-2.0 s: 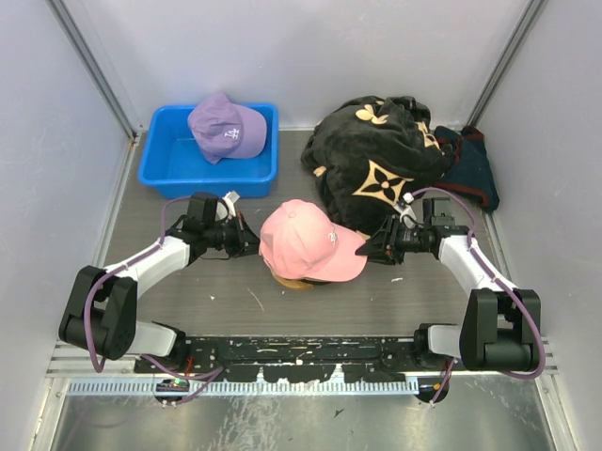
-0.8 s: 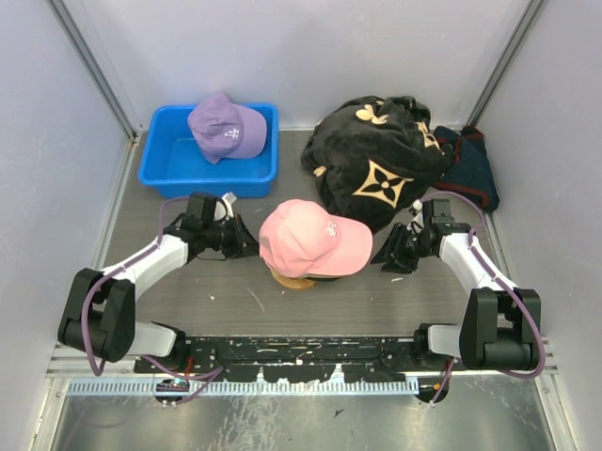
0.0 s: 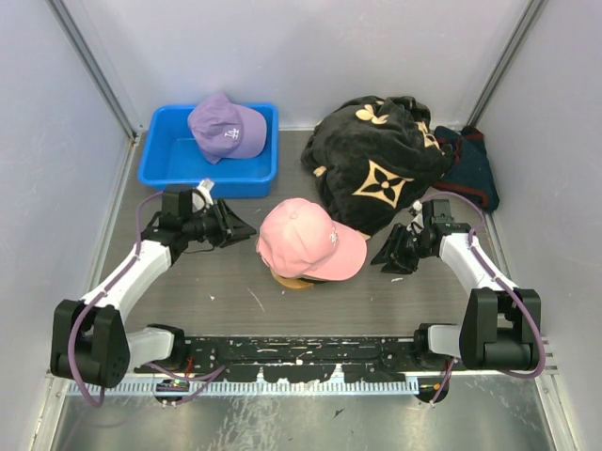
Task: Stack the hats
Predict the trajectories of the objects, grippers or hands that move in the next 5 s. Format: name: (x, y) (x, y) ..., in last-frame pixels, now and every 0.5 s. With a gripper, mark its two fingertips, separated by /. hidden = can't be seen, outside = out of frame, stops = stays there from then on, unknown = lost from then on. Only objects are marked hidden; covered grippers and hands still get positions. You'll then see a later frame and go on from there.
purple baseball cap: (227, 129) (227, 129) (227, 129) (225, 129) (217, 131) (209, 134) (206, 137) (210, 142) (238, 133) (267, 125) (276, 123)
robot's left gripper: (249, 235)/(255, 230) (221, 210)/(230, 201) (190, 169)/(206, 153) (188, 146)/(205, 130) (192, 132)/(198, 126) (208, 130)/(208, 130) (202, 110)/(202, 110) (208, 109)/(208, 109) (227, 97)/(227, 97) (252, 82)/(252, 82) (263, 79)/(263, 79)
robot's right gripper: (373, 262)/(382, 269) (373, 260)/(382, 267) (371, 256)/(384, 265) (372, 253)/(385, 262) (376, 249)/(390, 259) (377, 246)/(391, 255) (376, 242)/(390, 251) (374, 208)/(386, 217) (363, 173)/(368, 185) (338, 167)/(334, 184) (321, 161)/(317, 180)

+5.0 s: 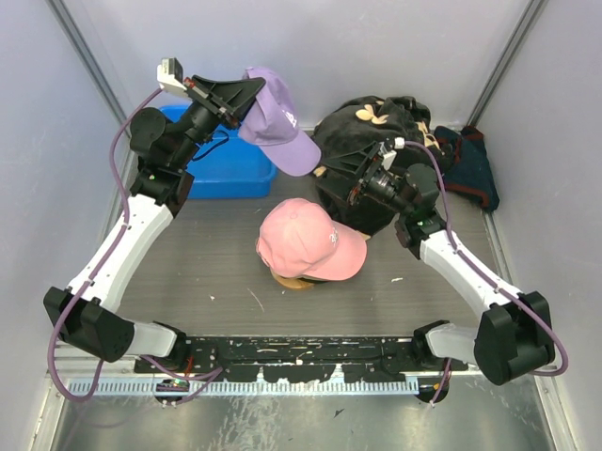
purple baseball cap: (277, 123) (274, 123) (273, 138) (253, 136) (271, 164) (275, 169) (279, 172) (279, 173) (283, 172) (282, 173) (287, 191)
robot's left gripper: (263, 79)/(263, 79) (264, 78)/(264, 78) (256, 103)/(256, 103) (190, 150)/(195, 134) (206, 229)/(215, 217) (240, 244)/(247, 236) (256, 237)/(262, 230) (260, 236)/(264, 233) (259, 238)/(262, 235) (258, 248)/(261, 246) (259, 249)/(262, 247)
robot's right gripper: (321, 161)/(317, 179) (309, 151)/(305, 170) (302, 149)/(302, 149) (296, 133)/(296, 133) (305, 152)/(305, 152) (310, 156)/(310, 157) (314, 159)/(314, 160) (315, 160)/(315, 160) (318, 160)/(318, 160) (317, 161)/(318, 161) (321, 179)/(322, 179)

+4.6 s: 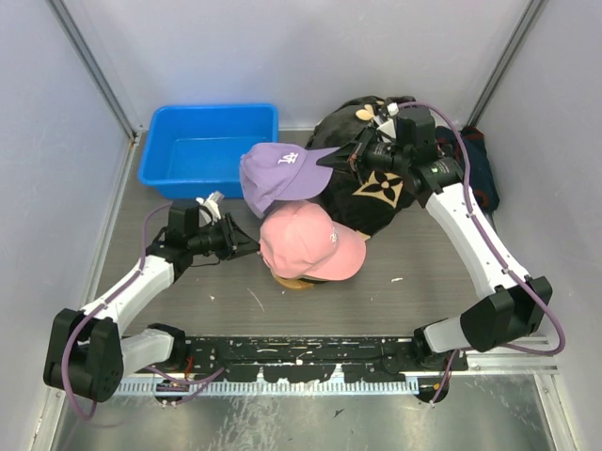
purple baseball cap: (283, 175) (288, 196) (293, 218) (307, 227) (309, 231) (309, 234) (316, 239) stops
robot's left gripper: (258, 248)/(261, 246) (260, 249)/(262, 247) (262, 249)/(264, 248) (264, 249)/(265, 248) (267, 249)/(267, 249) (269, 252)/(270, 251) stops
robot's right gripper: (318, 164)/(318, 164) (320, 188)/(321, 188) (326, 215)/(326, 216) (348, 228)/(348, 228) (347, 226)/(347, 227) (347, 235)/(347, 235) (359, 243)/(359, 243) (362, 252)/(368, 259) (370, 260)/(374, 263) (371, 240)/(373, 242) (346, 244)/(348, 246)

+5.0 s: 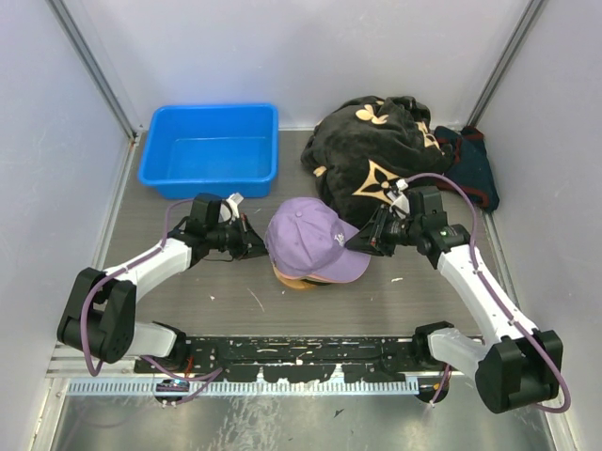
robot's left gripper: (272, 251)/(272, 251) (272, 251)/(272, 251) (267, 244)/(267, 244) (255, 240)/(258, 238) (239, 241)/(244, 237) (246, 236)/(253, 231) (254, 238)/(261, 233) (262, 232)/(266, 230) (265, 241)/(265, 241) (266, 253)/(266, 253) (265, 255)/(266, 254)

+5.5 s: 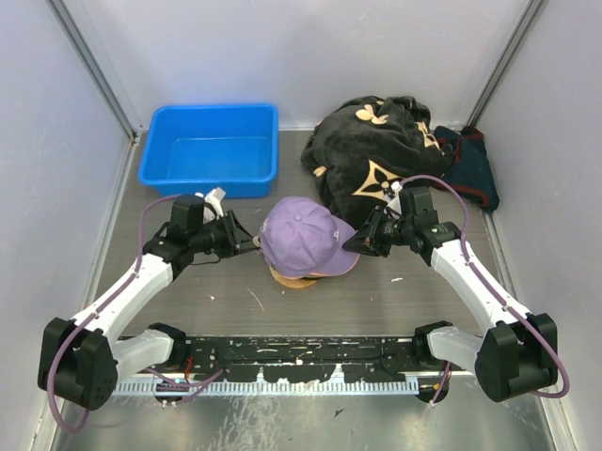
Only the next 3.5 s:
robot's left gripper: (255, 246)/(260, 244) (235, 253)/(245, 247) (219, 256)/(233, 247) (190, 205)/(217, 193) (153, 226)/(184, 213) (168, 226)/(198, 221) (172, 218)/(201, 214) (173, 218)/(202, 214)
robot's right gripper: (344, 246)/(345, 247) (344, 247)/(345, 248) (352, 242)/(353, 243) (375, 205)/(407, 212) (400, 202)/(436, 210) (387, 210)/(421, 217) (394, 228)/(427, 234) (402, 238)/(432, 244)

